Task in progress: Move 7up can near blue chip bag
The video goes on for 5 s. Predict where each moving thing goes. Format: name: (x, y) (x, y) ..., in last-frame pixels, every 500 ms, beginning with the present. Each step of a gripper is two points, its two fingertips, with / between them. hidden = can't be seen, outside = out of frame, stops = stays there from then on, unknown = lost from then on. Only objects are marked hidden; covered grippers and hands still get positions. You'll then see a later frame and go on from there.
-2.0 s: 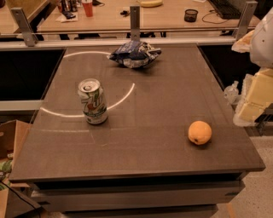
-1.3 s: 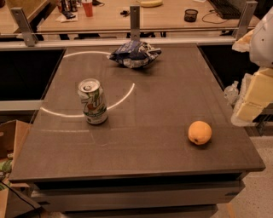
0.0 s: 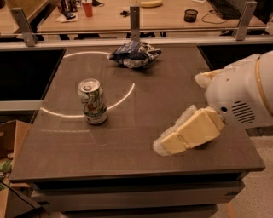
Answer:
robot gripper: (156, 148)/(196, 78) (144, 151)/(188, 82) (131, 159)/(176, 91) (126, 160)/(172, 93) (111, 164)/(161, 100) (95, 160)/(149, 103) (81, 149)/(139, 100) (73, 138)/(131, 93) (66, 135)/(124, 90) (65, 131)/(123, 87) (63, 122)/(122, 83)

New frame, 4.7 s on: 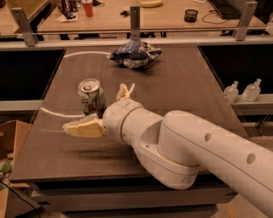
7up can: (93, 102) (93, 102) (91, 102) (87, 102) (84, 102) (78, 101) (78, 93) (79, 84) (81, 75) (88, 66) (94, 58)
robot gripper: (64, 127)/(122, 85) (62, 120)/(121, 82) (62, 116)/(114, 85) (62, 114)/(104, 90) (63, 113)/(93, 95) (64, 110)/(88, 94) (65, 102)/(88, 87) (68, 92)/(89, 79) (71, 83)/(92, 71) (78, 75)/(98, 64) (85, 67)/(105, 57)

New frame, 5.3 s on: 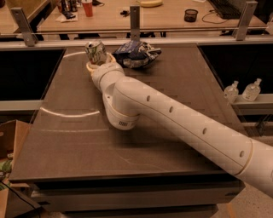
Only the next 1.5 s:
7up can: (97, 55) (103, 52) (109, 52) (111, 53)
robot gripper: (88, 64)/(107, 54) (94, 61)/(114, 52) (99, 60)/(119, 52) (101, 62)/(121, 54)

